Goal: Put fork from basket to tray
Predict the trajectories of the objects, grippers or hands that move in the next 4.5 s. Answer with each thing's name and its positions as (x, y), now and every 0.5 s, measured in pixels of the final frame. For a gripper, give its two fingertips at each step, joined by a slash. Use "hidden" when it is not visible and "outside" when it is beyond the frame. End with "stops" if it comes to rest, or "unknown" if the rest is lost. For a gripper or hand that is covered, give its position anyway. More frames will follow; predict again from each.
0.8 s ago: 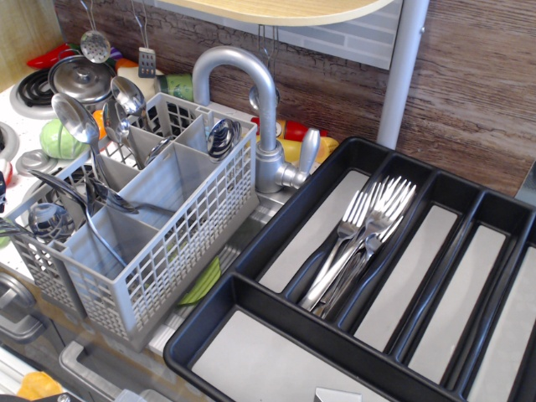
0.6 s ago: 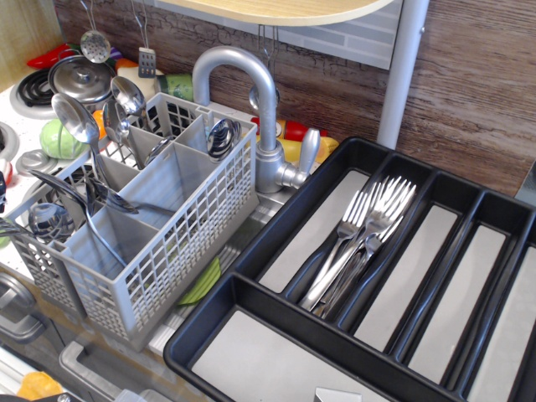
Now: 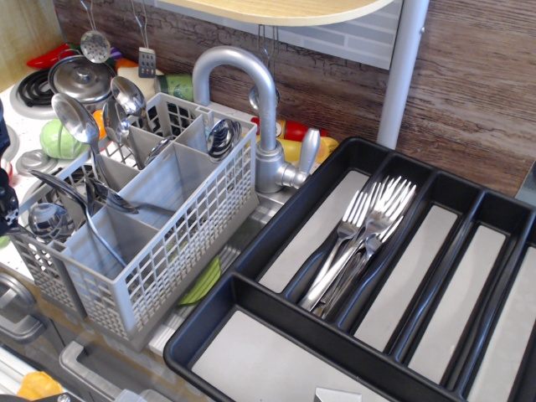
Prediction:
silver fork: (30, 250) (29, 249) (23, 236) (83, 209) (142, 181) (208, 156) (281, 156) (319, 174) (328, 199) (340, 219)
black robot gripper: (0, 209)/(0, 234) (0, 229)/(0, 250) (0, 216)/(2, 236) (58, 168)/(75, 184) (116, 120)/(148, 132) (183, 82)/(226, 89) (262, 95)/(301, 97) (299, 129)/(339, 130) (307, 155)/(346, 156) (316, 170)/(375, 175)

